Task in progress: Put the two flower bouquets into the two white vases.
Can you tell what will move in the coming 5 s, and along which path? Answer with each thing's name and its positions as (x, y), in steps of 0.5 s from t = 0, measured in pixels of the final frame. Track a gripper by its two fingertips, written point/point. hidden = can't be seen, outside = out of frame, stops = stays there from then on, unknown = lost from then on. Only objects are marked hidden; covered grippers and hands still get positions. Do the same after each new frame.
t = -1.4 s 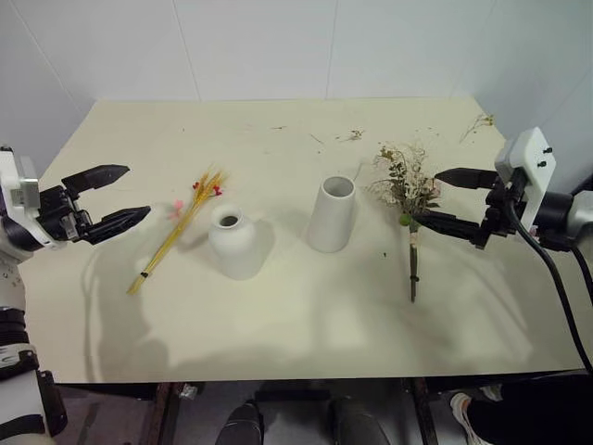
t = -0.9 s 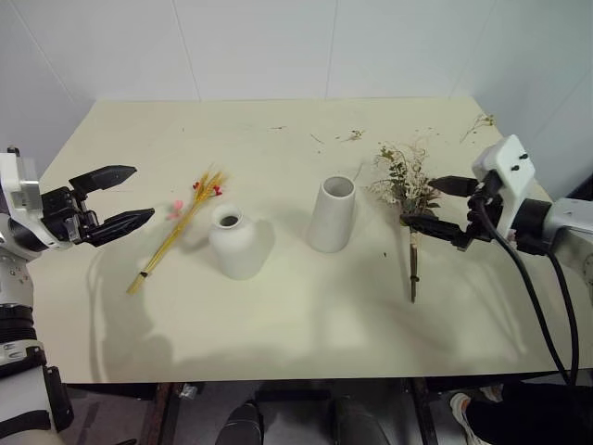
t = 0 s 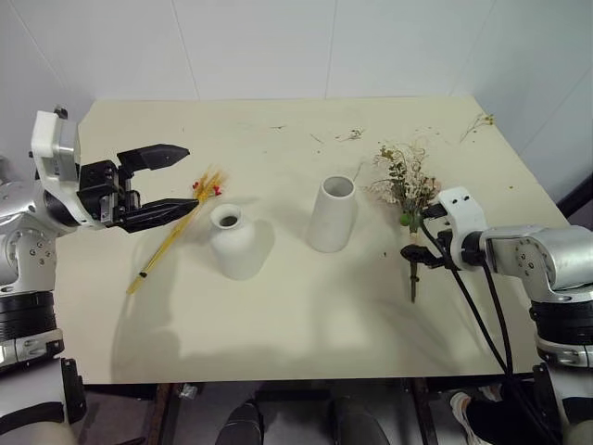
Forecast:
dried bouquet with pink roses: (408, 206) (409, 206) (416, 167) (425, 61) (385, 19) (362, 36) (352, 51) (344, 75) (335, 102) (334, 109) (335, 109)
left gripper: (190, 152)/(199, 202) (197, 162)/(209, 207) (204, 167)/(216, 211) (209, 167)/(220, 210) (213, 167)/(222, 210) (214, 162)/(223, 206) (214, 161)/(223, 205) (214, 161)/(224, 203) (215, 160)/(225, 202) (188, 155)/(211, 185) (168, 180)/(195, 197)
right gripper: (421, 213)/(400, 251) (411, 225)/(401, 248) (422, 202)/(417, 212) (424, 103)/(418, 106) (369, 63)/(359, 65) (346, 85)/(337, 87) (339, 106)/(330, 109) (351, 129)/(333, 146) (367, 152)/(337, 187) (367, 164)/(343, 209) (364, 169)/(350, 218)

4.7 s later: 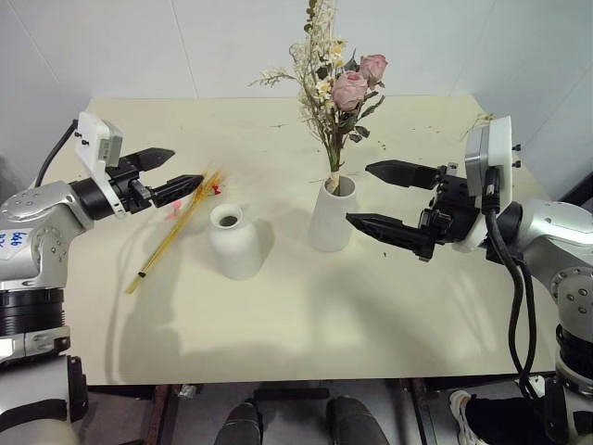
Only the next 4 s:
yellow wheat bouquet: (182, 223) (184, 223) (187, 222) (189, 195) (193, 151) (198, 70) (205, 44) (221, 67) (246, 100)
left gripper: (175, 152)/(204, 177) (170, 197)/(192, 210) (175, 239)/(183, 245) (180, 222)/(183, 226) (184, 185)/(186, 189) (200, 115)/(204, 119) (220, 75)/(224, 79) (233, 130)/(237, 133) (245, 172)/(249, 175)
right gripper: (365, 168)/(346, 216) (364, 167)/(352, 218) (365, 162)/(360, 217) (368, 164)/(363, 218) (373, 165)/(365, 220) (374, 167)/(364, 221) (372, 172)/(360, 225) stops

